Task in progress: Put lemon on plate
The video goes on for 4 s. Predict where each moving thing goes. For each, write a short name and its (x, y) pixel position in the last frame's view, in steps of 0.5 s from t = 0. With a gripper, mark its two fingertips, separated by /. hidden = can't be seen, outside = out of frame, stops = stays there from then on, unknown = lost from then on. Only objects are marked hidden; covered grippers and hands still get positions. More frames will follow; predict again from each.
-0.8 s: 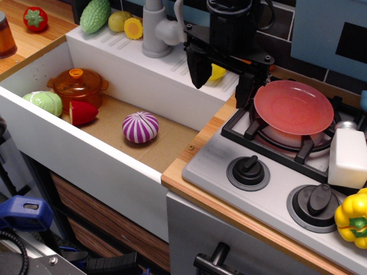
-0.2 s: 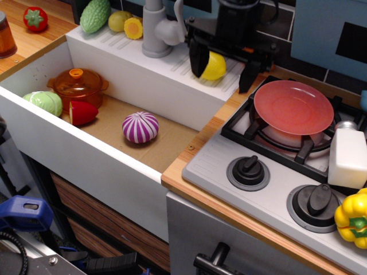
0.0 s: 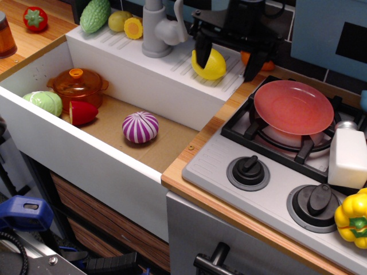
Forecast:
yellow lemon: (209, 63) (209, 63) (209, 63) (206, 63) (213, 65) (235, 68) (257, 70) (278, 77) (291, 96)
black gripper: (202, 68)/(247, 81) (195, 49)/(236, 59) (190, 50)/(229, 57) (187, 55)/(224, 60) (193, 61)/(230, 66) (213, 67)/(253, 75) (234, 74)/(276, 85) (252, 82)/(296, 95) (263, 94)/(310, 109)

